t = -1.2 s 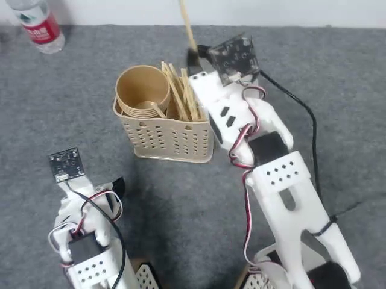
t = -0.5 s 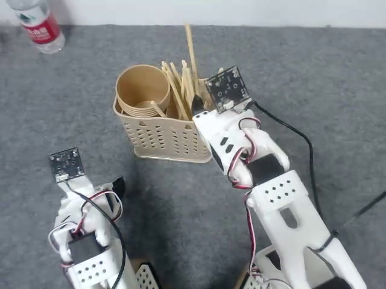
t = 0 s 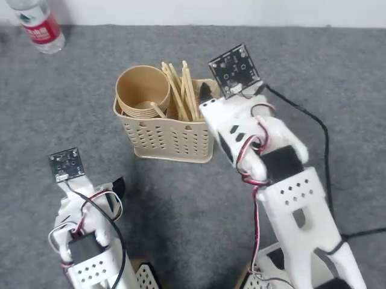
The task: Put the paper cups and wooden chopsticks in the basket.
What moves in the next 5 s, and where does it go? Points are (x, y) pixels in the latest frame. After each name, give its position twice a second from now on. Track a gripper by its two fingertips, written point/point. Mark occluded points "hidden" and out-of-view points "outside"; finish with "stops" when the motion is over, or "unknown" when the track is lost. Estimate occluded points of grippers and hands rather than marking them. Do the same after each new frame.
left gripper: (83, 190)/(122, 178) (83, 190)/(122, 178) (98, 196)/(141, 194) (116, 194)/(161, 195) stops
right gripper: (204, 82)/(231, 78) (279, 118)/(308, 115) (286, 160)/(314, 161) (289, 164)/(316, 169) (283, 176)/(309, 181) (273, 189)/(299, 192) (266, 197)/(293, 198) stops

